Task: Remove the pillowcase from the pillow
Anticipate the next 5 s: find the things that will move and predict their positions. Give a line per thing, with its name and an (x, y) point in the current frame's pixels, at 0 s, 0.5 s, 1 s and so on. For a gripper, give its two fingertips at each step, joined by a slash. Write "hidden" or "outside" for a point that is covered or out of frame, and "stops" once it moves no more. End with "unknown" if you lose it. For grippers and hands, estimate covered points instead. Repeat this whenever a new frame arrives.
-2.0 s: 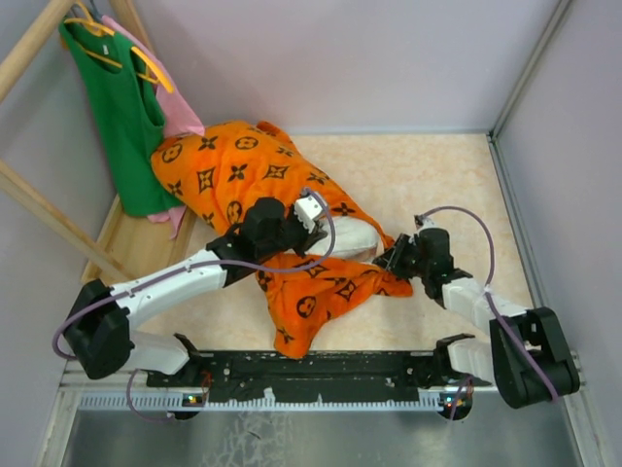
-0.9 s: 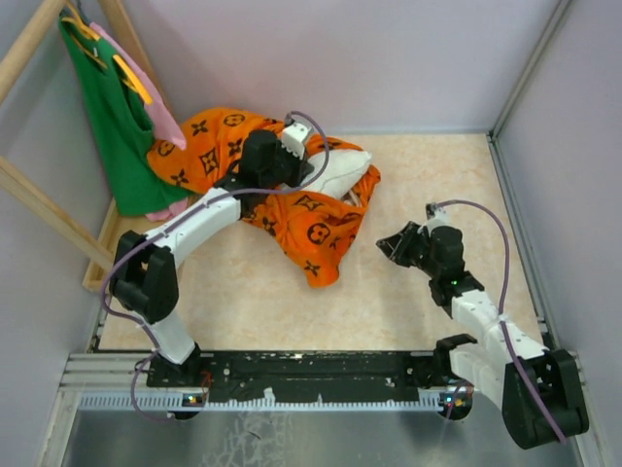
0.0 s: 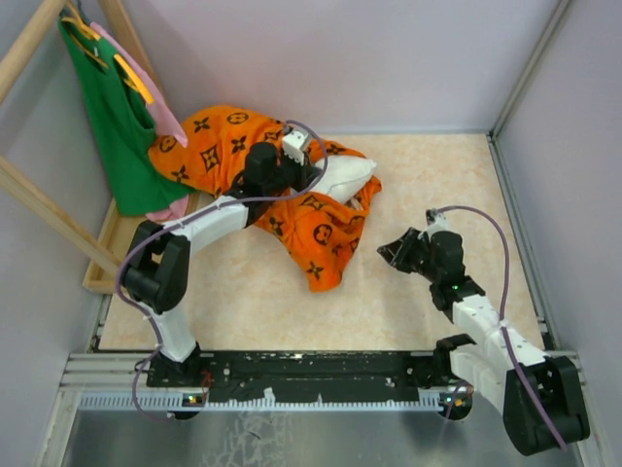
orange patterned pillowcase: (262, 185) (263, 180) (263, 189) (262, 203) (261, 211) (262, 209) (263, 207) (265, 206) stops
white pillow: (266, 169) (267, 165) (269, 173) (267, 184) (265, 189) (266, 188) (267, 186) (269, 185) stops
robot's left gripper: (317, 169)/(317, 169) (322, 160)/(322, 160) (331, 198)/(331, 198) (318, 210)/(318, 210) (321, 205)/(321, 205) (320, 201)/(320, 201) (323, 197)/(323, 197) (329, 197)/(329, 197) (333, 218)/(333, 218) (330, 220)/(330, 220) (332, 215)/(332, 215)
robot's right gripper: (379, 248)/(382, 249) (379, 253)/(383, 254) (380, 256)/(383, 257) (369, 247)/(391, 250) (336, 230)/(361, 229) (338, 213)/(350, 230) (329, 189)/(339, 203) (323, 195)/(337, 202) (325, 193)/(340, 201) (324, 194)/(339, 201) (329, 197)/(342, 201)

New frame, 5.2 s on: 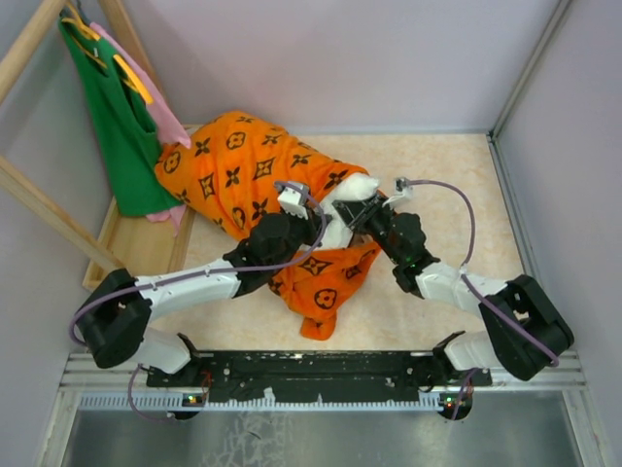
orange patterned pillowcase: (269, 209) (276, 217) (283, 223) (287, 228) (293, 223) (292, 220) (290, 211) (287, 207) (289, 207) (315, 193) (312, 189)
white pillow: (272, 188) (281, 197) (294, 206) (306, 210) (303, 203) (300, 199) (299, 199) (298, 198) (301, 193) (330, 184) (326, 182)
robot's left gripper: (331, 218)/(331, 218) (317, 202)/(341, 226) (331, 172)/(352, 186) (288, 157)/(297, 160) (277, 186)/(302, 213) (336, 255)/(353, 285) (350, 306)/(367, 334) (339, 320)/(361, 346) (297, 294)/(328, 302) (294, 287)/(324, 292) (322, 261)/(349, 277)
robot's right gripper: (336, 202)/(338, 202) (352, 206)/(354, 206) (354, 225)/(357, 225) (369, 228)/(371, 227) (371, 216)/(374, 216) (368, 208)/(371, 209) (369, 200)/(372, 201) (371, 195)/(373, 198) (376, 192)/(377, 195) (399, 181)/(399, 185) (389, 176)/(391, 179)

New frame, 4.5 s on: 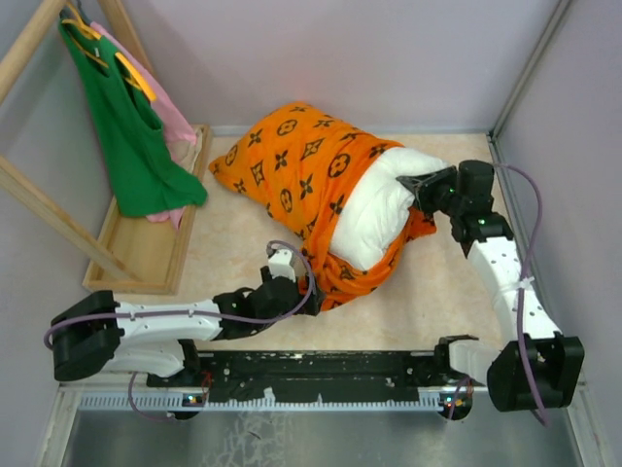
orange patterned pillowcase: (316, 193) (312, 189) (310, 189) (308, 196) (305, 197) (303, 189) (308, 189) (309, 194) (326, 188) (328, 182) (305, 184)
white pillow: (330, 184) (326, 182) (323, 182) (320, 184) (317, 184) (318, 185) (325, 187) (326, 196) (342, 190) (338, 181) (307, 187)
robot's left gripper: (294, 288)/(323, 293) (322, 260)/(349, 277) (332, 261)/(348, 294) (308, 241)/(325, 283) (368, 268)/(379, 305) (377, 306)/(386, 335) (338, 284)/(356, 312) (289, 247)/(316, 265) (313, 210)/(341, 229) (288, 210)/(294, 211) (222, 203)/(223, 203)
robot's right gripper: (398, 180)/(399, 184) (390, 176)/(391, 179) (389, 174)/(391, 178) (380, 179)/(382, 182) (373, 178)/(376, 181) (373, 179)/(375, 182) (387, 184)/(388, 187) (385, 225)/(387, 227) (394, 225)/(397, 227) (383, 230)/(384, 232) (392, 222)/(392, 222)

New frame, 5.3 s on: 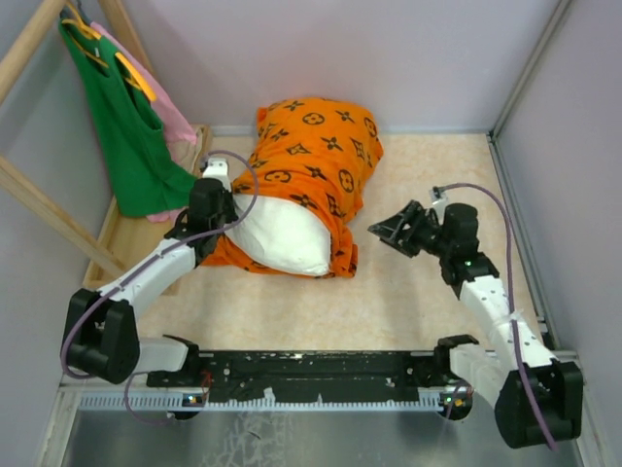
orange patterned pillowcase: (301, 185) (303, 184) (322, 182) (336, 185) (337, 185) stops
white pillow: (302, 190) (304, 190) (328, 187) (348, 189) (350, 190) (350, 190) (351, 184) (349, 181) (348, 180) (349, 183) (349, 186)
robot's left gripper: (227, 201)/(228, 201) (235, 209)/(236, 209) (283, 218)/(283, 218) (321, 231)/(322, 231) (321, 232)/(322, 232) (323, 235)/(324, 235) (325, 245)/(326, 245) (328, 247)/(329, 247) (328, 247)/(328, 247) (324, 250)/(326, 250) (286, 215)/(312, 225)
robot's right gripper: (370, 227)/(381, 236) (332, 236)/(348, 251) (336, 252)/(348, 277) (352, 250)/(365, 275) (370, 256)/(381, 277) (372, 242)/(382, 263) (360, 217)/(375, 231) (348, 212)/(366, 223) (342, 207)/(363, 220) (360, 217)/(362, 219) (388, 230)/(391, 233)

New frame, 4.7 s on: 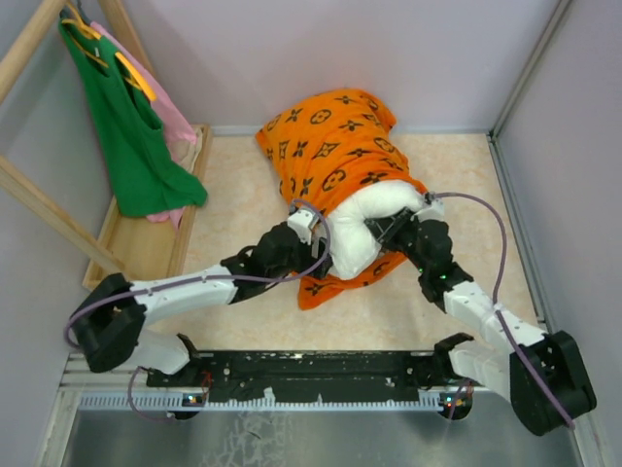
orange patterned pillowcase: (340, 186) (342, 187) (341, 187) (333, 190) (299, 205) (296, 216) (292, 219) (283, 220) (276, 220) (285, 210) (284, 203)
white pillow: (349, 184) (350, 188) (350, 188) (344, 188) (319, 198) (318, 207) (317, 208) (317, 210) (334, 206) (337, 201) (336, 196)
robot's left gripper: (310, 249)/(335, 260) (273, 195)/(300, 203) (301, 150)/(329, 160) (297, 154)/(297, 154) (255, 179)/(255, 179) (261, 194)/(290, 206) (289, 129)/(321, 147) (322, 157)/(322, 157) (262, 150)/(271, 153) (300, 158)/(331, 181) (325, 256)/(348, 276)
robot's right gripper: (369, 221)/(372, 222) (386, 231)/(388, 233) (381, 231)/(383, 233) (380, 218)/(381, 220) (379, 193)/(380, 196) (387, 190)/(390, 193) (371, 198)/(374, 200) (369, 200)/(372, 202) (395, 193)/(396, 196) (397, 189)/(399, 192) (400, 186)/(402, 189)

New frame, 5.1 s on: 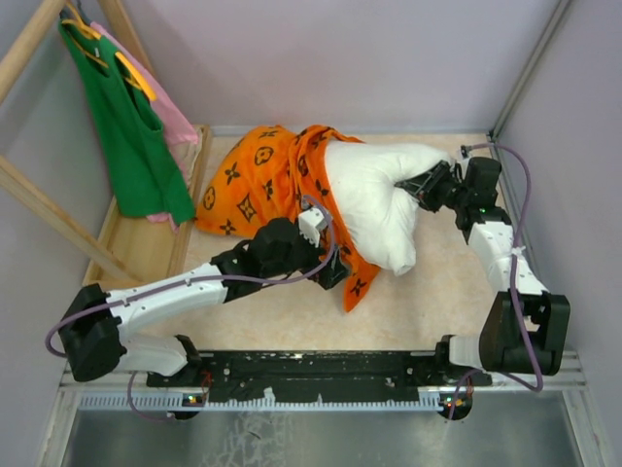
orange patterned pillowcase: (283, 201) (284, 199) (292, 196) (295, 195) (302, 194) (313, 191) (327, 183) (323, 180) (321, 179) (321, 182) (318, 192)
white pillow: (336, 196) (338, 194) (348, 188) (350, 187) (352, 188) (364, 185) (381, 180) (375, 178) (372, 176) (379, 177) (390, 182)
robot's left gripper: (328, 253)/(351, 272) (339, 244)/(354, 254) (303, 265)/(303, 265) (265, 223)/(294, 229) (242, 197)/(269, 194) (258, 187)/(265, 186) (211, 199)/(219, 198) (250, 189)/(272, 184) (273, 204)/(281, 188) (272, 191)/(272, 191) (217, 203)/(217, 203)
robot's right gripper: (399, 185)/(401, 188) (400, 182)/(403, 185) (417, 172)/(417, 176) (418, 173)/(418, 177) (417, 177)/(418, 180) (428, 176)/(428, 179) (457, 166)/(456, 170) (434, 167)/(435, 171) (433, 170)/(434, 174) (437, 168)/(438, 172) (455, 165)/(453, 169)

